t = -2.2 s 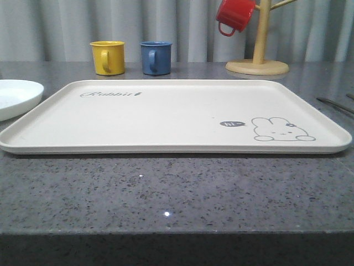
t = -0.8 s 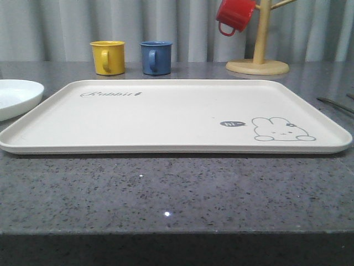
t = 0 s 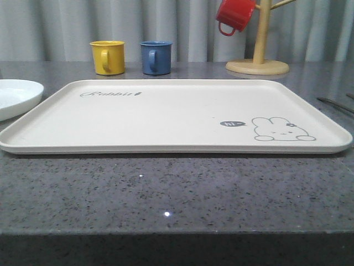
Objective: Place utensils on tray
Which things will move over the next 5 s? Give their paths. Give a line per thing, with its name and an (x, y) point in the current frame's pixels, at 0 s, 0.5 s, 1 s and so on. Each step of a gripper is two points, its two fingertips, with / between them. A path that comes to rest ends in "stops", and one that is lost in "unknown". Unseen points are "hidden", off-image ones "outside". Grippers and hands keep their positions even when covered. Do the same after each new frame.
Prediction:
white plate: (15, 99) (15, 99) (15, 99) (15, 99) (16, 94) (24, 68) (65, 55) (116, 98) (122, 114) stops
robot's left gripper: outside outside outside outside outside outside (5, 26)/(6, 26) (74, 78)/(74, 77) (69, 88)/(87, 85) outside outside

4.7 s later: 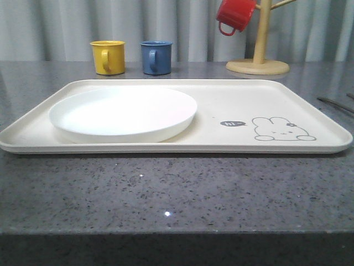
metal fork: (338, 105) (338, 105) (338, 105) (338, 105) (338, 105) (338, 105) (335, 105) (327, 61) (286, 75) (245, 98) (224, 103)
robot's right gripper: outside outside outside outside outside outside outside (353, 68)/outside (270, 60)/(275, 60) (234, 95)/(239, 96) (218, 91)/(223, 92)

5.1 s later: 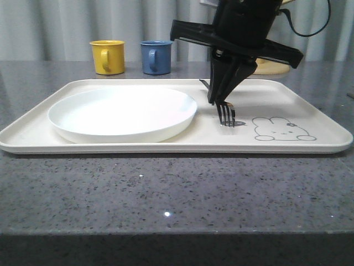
metal fork: (220, 103) (221, 112) stops
metal chopsticks: (351, 96) (351, 96) (351, 96) (351, 96) (351, 96) (351, 96) (351, 96) (331, 73) (281, 83) (253, 108) (252, 110)
robot's right gripper: (217, 94)/(222, 95) (210, 100)/(227, 104) (272, 44)/(296, 44) outside outside outside outside outside (286, 81)/(298, 83) (255, 107)/(272, 110) (285, 42)/(305, 45)

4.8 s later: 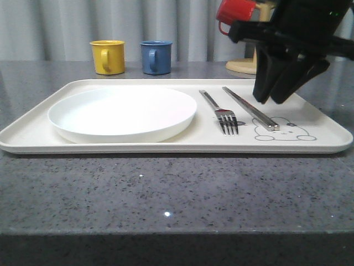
metal spoon: hidden hidden hidden hidden hidden hidden hidden hidden hidden (298, 78) (295, 96)
robot's right gripper: (260, 98)/(279, 101) outside outside outside outside outside outside outside outside (296, 61)/(300, 62) (281, 102)/(286, 103)

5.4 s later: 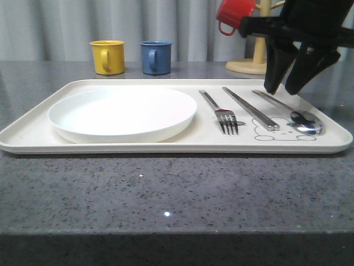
robot's right gripper: (273, 92)/(294, 94) outside outside outside outside outside outside stops

